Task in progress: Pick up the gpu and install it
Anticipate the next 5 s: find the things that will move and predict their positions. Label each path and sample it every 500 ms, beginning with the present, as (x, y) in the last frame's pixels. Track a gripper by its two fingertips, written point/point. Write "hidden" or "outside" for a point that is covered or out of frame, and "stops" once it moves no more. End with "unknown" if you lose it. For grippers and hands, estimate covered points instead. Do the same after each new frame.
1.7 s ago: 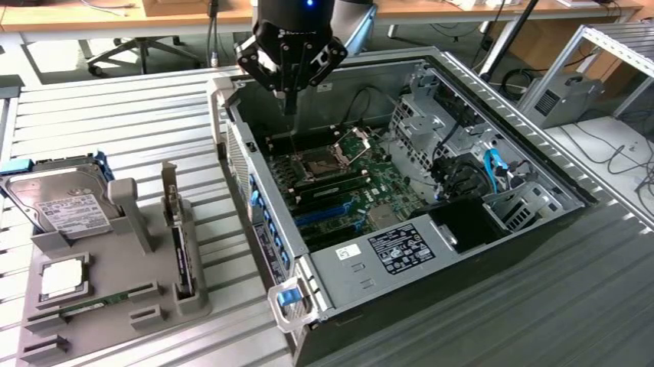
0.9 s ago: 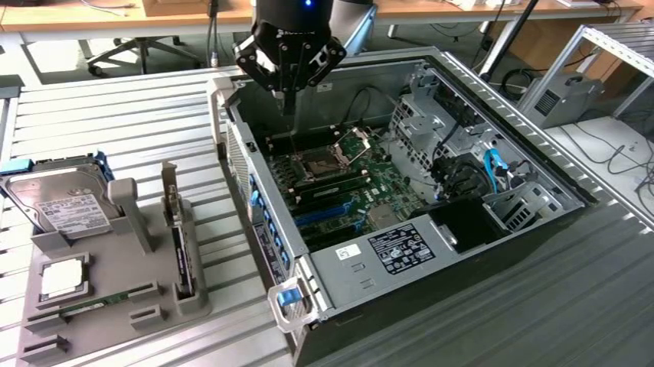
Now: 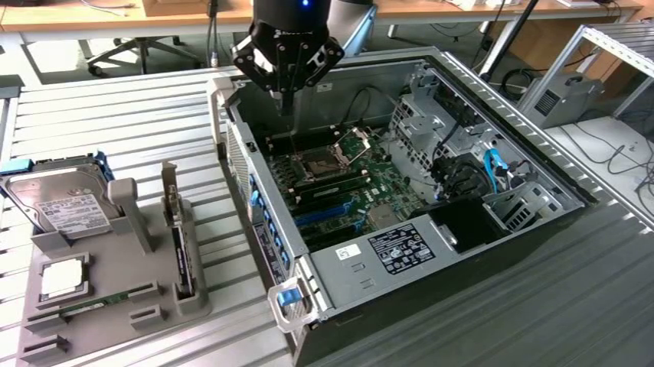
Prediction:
gripper: (285, 112)/(285, 112) (284, 112)/(284, 112) (282, 112)/(282, 112) (281, 112)/(280, 112) (275, 113)/(274, 113) (261, 116)/(261, 116) (259, 116)/(259, 116) (257, 116)/(256, 117) (254, 117)/(254, 117) (251, 117)/(251, 117) (248, 118)/(248, 118)

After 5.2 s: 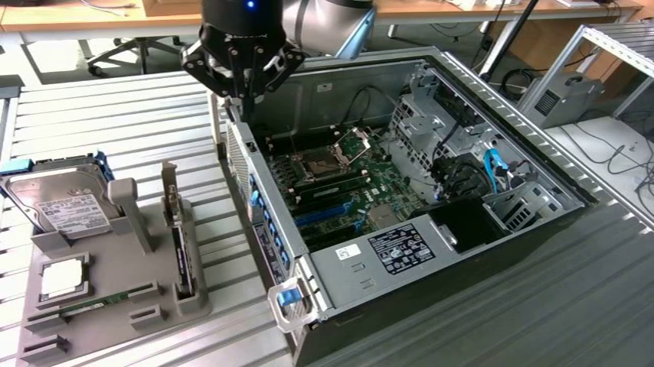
gripper: (248, 118)/(247, 118) (246, 118)/(245, 118) (243, 119)/(242, 119) (241, 119)/(240, 119) (239, 119)/(239, 119) (238, 120)/(237, 120) (236, 120)/(236, 120) (235, 120)/(234, 120) (233, 120)/(233, 121) stops

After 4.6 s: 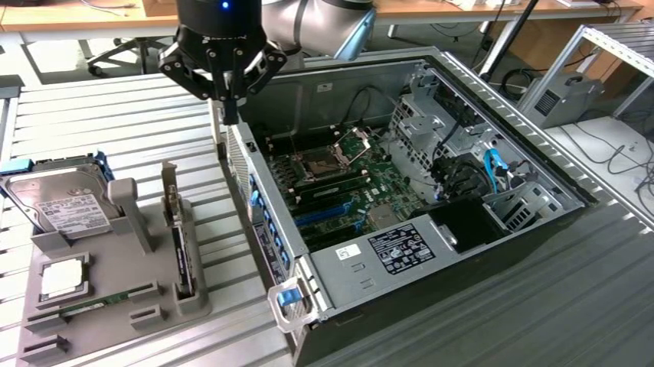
gripper: (231, 121)/(231, 121) (229, 121)/(229, 121) (226, 122)/(226, 122) (223, 122)/(223, 122) (221, 123)/(220, 123) (218, 123)/(218, 123) (215, 124)/(214, 124) (212, 124)/(211, 124) stops

